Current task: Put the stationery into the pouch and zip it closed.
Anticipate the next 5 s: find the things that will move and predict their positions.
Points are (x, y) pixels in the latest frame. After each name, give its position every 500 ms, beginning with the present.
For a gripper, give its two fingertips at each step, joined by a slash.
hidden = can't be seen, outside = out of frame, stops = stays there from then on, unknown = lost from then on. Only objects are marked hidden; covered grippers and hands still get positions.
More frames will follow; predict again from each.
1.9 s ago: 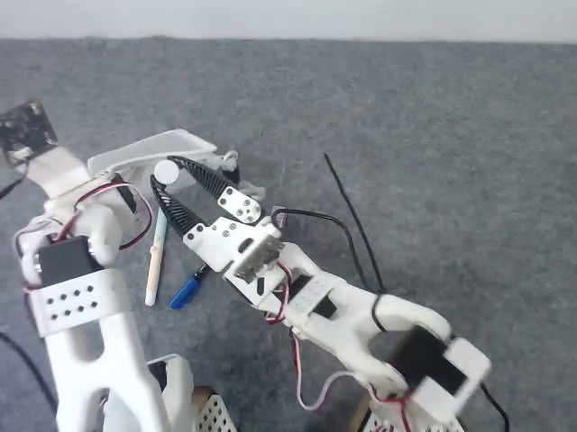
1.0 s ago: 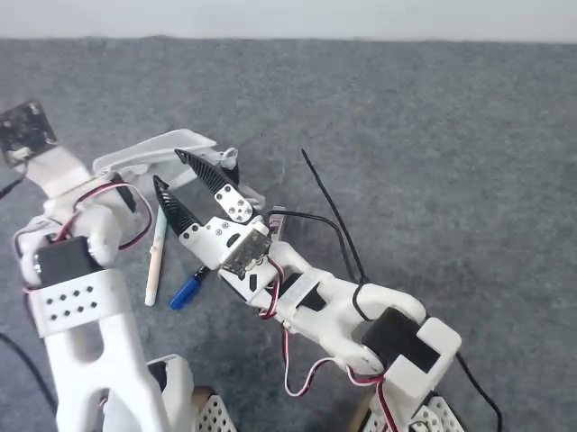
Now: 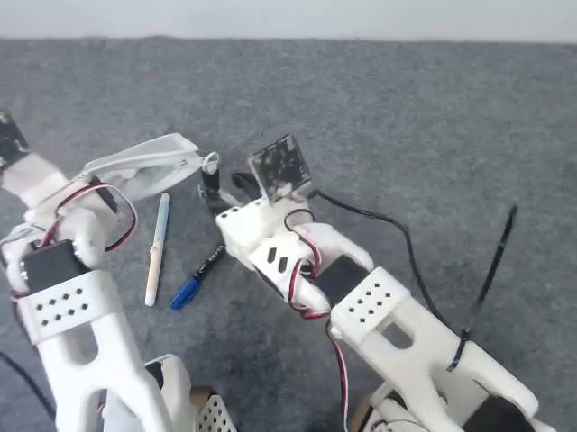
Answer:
translucent mesh zipper pouch: (144, 168) (144, 168) (144, 168) (144, 168) (149, 166) (171, 158) (212, 149) (243, 147) stops
white-capped glue stick: (144, 175) (144, 175) (144, 175) (144, 175) (149, 173) (171, 163) (203, 150) hidden hidden hidden hidden
lilac rectangular eraser: hidden hidden (275, 230) (279, 234) (282, 233) (287, 223) (301, 210) (315, 184) (307, 168) (292, 150) (273, 137)
left gripper: (96, 185)/(102, 180) (96, 185)/(102, 180) (96, 185)/(102, 180) (96, 185)/(102, 180) (101, 184)/(107, 178) (120, 170)/(125, 165) (152, 148)/(157, 142) (183, 140)/(188, 135) stops
right gripper: (200, 188)/(233, 176) (252, 223)/(281, 214) (263, 227)/(292, 221) (270, 225)/(290, 223) (274, 221)/(291, 221) (278, 209)/(296, 209) (293, 192)/(313, 192) (310, 165)/(334, 161) (309, 148)/(334, 139) (291, 133)/(314, 122) (263, 121)/(284, 109)

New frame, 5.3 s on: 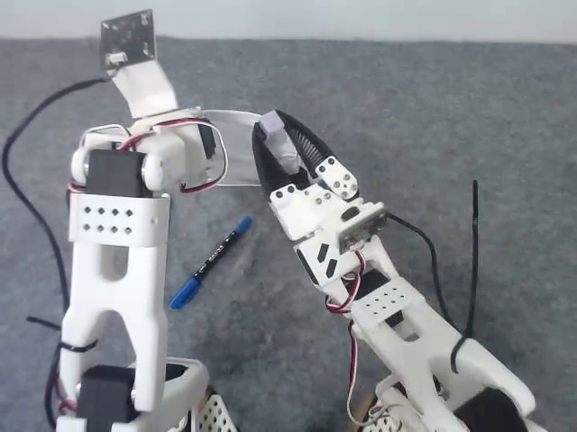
translucent mesh zipper pouch: (241, 149) (222, 144) (204, 138) (188, 134) (183, 133) (177, 132) (176, 132) (175, 132) (174, 133) (176, 134) (179, 135)
white-capped glue stick: hidden hidden hidden (215, 154) (209, 153) (203, 153) (202, 153) (202, 153) (201, 155) hidden hidden
blue and black marker: (211, 263) (211, 263) (211, 263) (211, 263) (211, 263) (211, 263) (211, 262) (215, 262) (231, 268) (238, 271) (244, 274)
left gripper: (185, 138)/(189, 132) (163, 138)/(167, 133) (140, 138)/(145, 133) (121, 139)/(126, 133) (116, 139)/(120, 134) (110, 139)/(115, 134) (109, 139)/(114, 134) (109, 140)/(113, 134) (109, 140)/(113, 135) (112, 140)/(117, 135) (115, 139)/(120, 134)
right gripper: (257, 123)/(277, 111) (247, 153)/(268, 137) (237, 182)/(259, 163) (227, 208)/(251, 188) (219, 221)/(246, 206) (211, 235)/(241, 223) (212, 240)/(241, 230) (218, 243)/(242, 235) (231, 241)/(242, 241) (238, 241)/(249, 241) (245, 240)/(256, 241)

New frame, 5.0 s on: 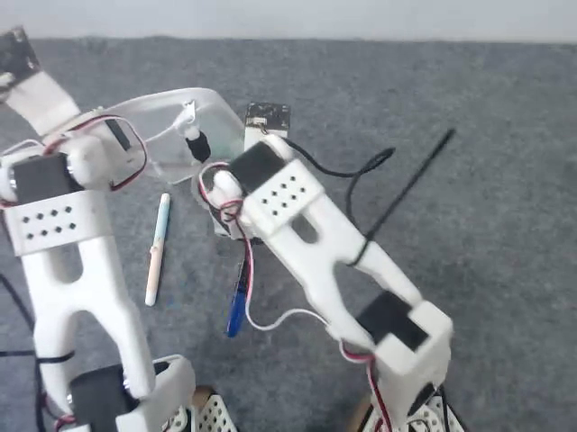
translucent mesh zipper pouch: (179, 135) (187, 140) (192, 142) (196, 143) stops
blue and black marker: (244, 274) (272, 287) (259, 256) (235, 214) (229, 139) (226, 95) (220, 112) (215, 129) stops
left gripper: (115, 139)/(120, 134) (128, 140)/(133, 135) (135, 140)/(140, 135) (140, 140)/(145, 135) stops
right gripper: (245, 240)/(256, 241) (265, 248)/(276, 247) (254, 218)/(266, 216) (235, 179)/(249, 175) (231, 116)/(248, 111) (226, 79)/(244, 74) (217, 93)/(239, 79) (218, 107)/(251, 80) (231, 116)/(262, 96) (235, 122)/(263, 110) (227, 122)/(255, 109)

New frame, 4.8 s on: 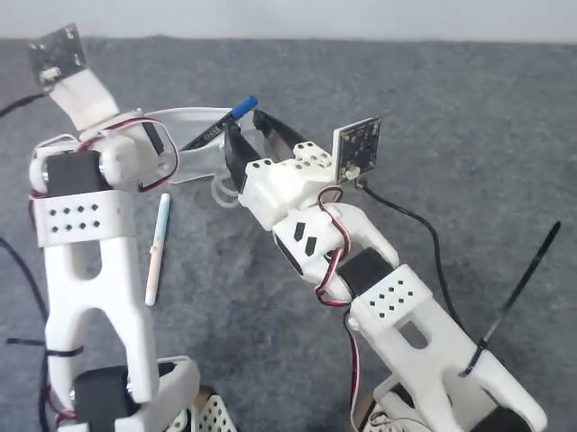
translucent mesh zipper pouch: (197, 144) (197, 144) (197, 144) (196, 144) (190, 146) (123, 151) (71, 156) (63, 157) stops
blue and black marker: (215, 130) (215, 129) (214, 129) (211, 136) (205, 145) hidden hidden hidden hidden hidden hidden
left gripper: (144, 141)/(149, 136) (145, 141)/(149, 136) (145, 141)/(150, 136) (145, 141)/(150, 135) (138, 143)/(143, 138) (76, 157)/(81, 151) (29, 167)/(33, 161) (22, 168)/(27, 163) stops
right gripper: (228, 123)/(255, 111) (226, 121)/(252, 109) (233, 117)/(247, 109) (235, 121)/(242, 117) (234, 140)/(241, 136) (213, 193)/(233, 182) (174, 239)/(202, 225) (153, 252)/(181, 240) (149, 250)/(177, 239) (159, 251)/(185, 239) (169, 252)/(195, 239)

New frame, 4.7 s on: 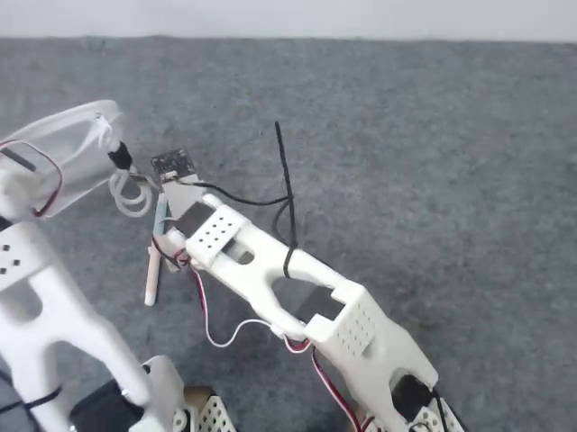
pastel blue and peach pen: (157, 249) (157, 249) (157, 249) (157, 249) (157, 249) (157, 249) (157, 249) (160, 249) (163, 249) (194, 255) (234, 239)
left gripper: (22, 168)/(26, 163) (22, 168)/(27, 163) (24, 169)/(29, 164) (30, 168)/(35, 162) stops
right gripper: (166, 253)/(191, 239) (172, 252)/(197, 238) (175, 251)/(201, 238) (163, 251)/(190, 238) (153, 250)/(180, 238) (151, 249)/(179, 237) (149, 247)/(176, 236) (152, 243)/(175, 235) (158, 239)/(170, 237) (184, 242)/(197, 239) (227, 231)/(240, 228)

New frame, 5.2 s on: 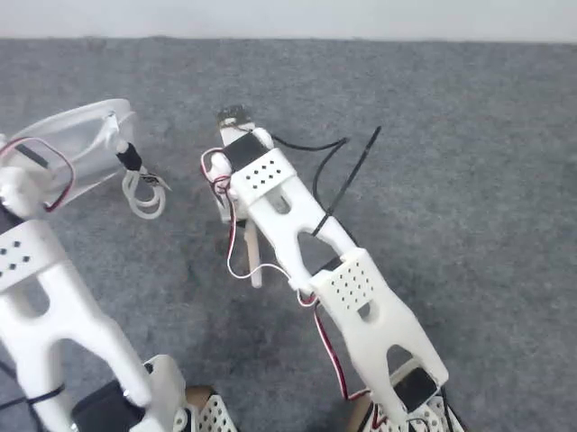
translucent mesh zipper pouch: (71, 154) (71, 154) (71, 154) (73, 155) (73, 156) (73, 156) (73, 156) (73, 156) (157, 159) (207, 163) (217, 165)
pastel blue and peach pen: (251, 232) (278, 239) (282, 256) (281, 257) (295, 256) (296, 256) (294, 256) (288, 247) (305, 241) (305, 206) (293, 176)
left gripper: (32, 165)/(36, 159) (32, 165)/(36, 159) (32, 165)/(36, 159) (34, 166)/(38, 161) (34, 166)/(39, 161) (34, 166)/(39, 161) (34, 166)/(39, 161) (34, 166)/(39, 161) (106, 158)/(111, 152) (148, 154)/(153, 149) (157, 155)/(161, 149)
right gripper: (244, 226)/(257, 223) (269, 234)/(282, 230) (266, 235)/(290, 229) (253, 236)/(283, 228) (267, 238)/(297, 229) (283, 229)/(307, 223) (285, 239)/(298, 235) (277, 221)/(290, 219) (295, 206)/(310, 203) (298, 176)/(318, 173) (289, 153)/(313, 148)

